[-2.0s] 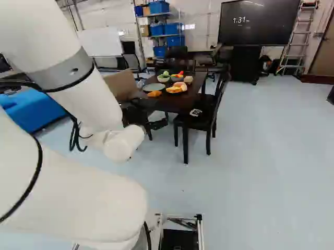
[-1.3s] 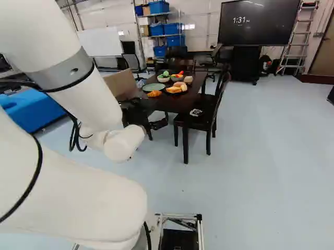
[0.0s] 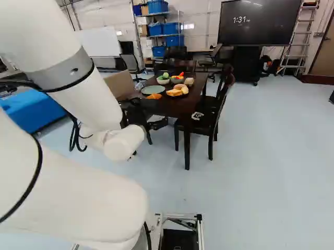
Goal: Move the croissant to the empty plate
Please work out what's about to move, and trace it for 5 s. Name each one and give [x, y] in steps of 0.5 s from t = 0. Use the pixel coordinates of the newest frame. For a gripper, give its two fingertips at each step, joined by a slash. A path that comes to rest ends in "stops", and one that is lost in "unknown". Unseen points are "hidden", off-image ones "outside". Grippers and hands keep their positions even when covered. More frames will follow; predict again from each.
golden croissant: [154, 97] [155, 99] [156, 102] [156, 105] [156, 107] [156, 110] [157, 113] stops
black gripper with orange tips: [148, 113]/[167, 118] [148, 113]/[167, 118] [148, 113]/[167, 118] [148, 113]/[167, 118] [148, 113]/[167, 118] [148, 113]/[167, 118] [148, 113]/[167, 118] [148, 113]/[167, 118] [148, 112]/[167, 117] [148, 105]/[167, 111] [149, 97]/[168, 104]

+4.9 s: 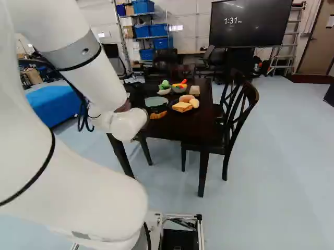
black gripper with orange tips: [149, 98]/[168, 105] [149, 93]/[169, 100] [149, 90]/[170, 97] [149, 90]/[169, 98] [148, 92]/[169, 100] [147, 94]/[168, 102] [146, 96]/[167, 105] [144, 96]/[164, 106] [142, 98]/[161, 109] [144, 99]/[163, 111] [145, 99]/[164, 111]

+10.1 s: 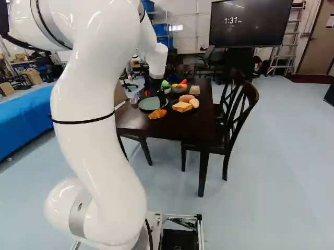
black gripper with orange tips: [147, 95]/[162, 109] [148, 96]/[164, 109] [150, 98]/[167, 109] [152, 99]/[169, 109] [152, 100]/[169, 109] [152, 103]/[169, 112] [152, 105]/[169, 114] [153, 106]/[169, 114] [155, 108]/[166, 113] [156, 110]/[164, 113] [158, 110]/[163, 112]

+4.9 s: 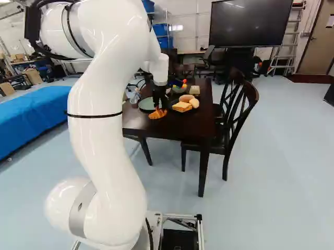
golden croissant: [158, 114] [157, 111] [156, 107] [153, 102] [152, 98] [152, 99] [154, 100] [155, 103] stops
black gripper with orange tips: [158, 110]/[163, 113] [157, 107]/[162, 109] [156, 103]/[162, 105] [153, 98]/[158, 100] [151, 94]/[157, 96] [152, 95]/[157, 97] [153, 97]/[158, 99] [149, 95]/[162, 99] [147, 92]/[163, 98] [147, 90]/[163, 97] [146, 88]/[162, 96]

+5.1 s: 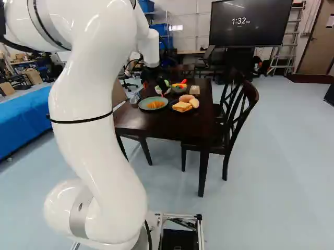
golden croissant: [156, 105] [156, 105] [156, 105] [156, 105] [156, 105] [156, 105] [156, 104] [157, 103] [157, 103] [160, 100] [163, 97]
black gripper with orange tips: [146, 88]/[162, 96] [146, 91]/[164, 100] [146, 94]/[166, 103] [146, 96]/[167, 107] [144, 100]/[164, 113] [141, 103]/[162, 118] stops

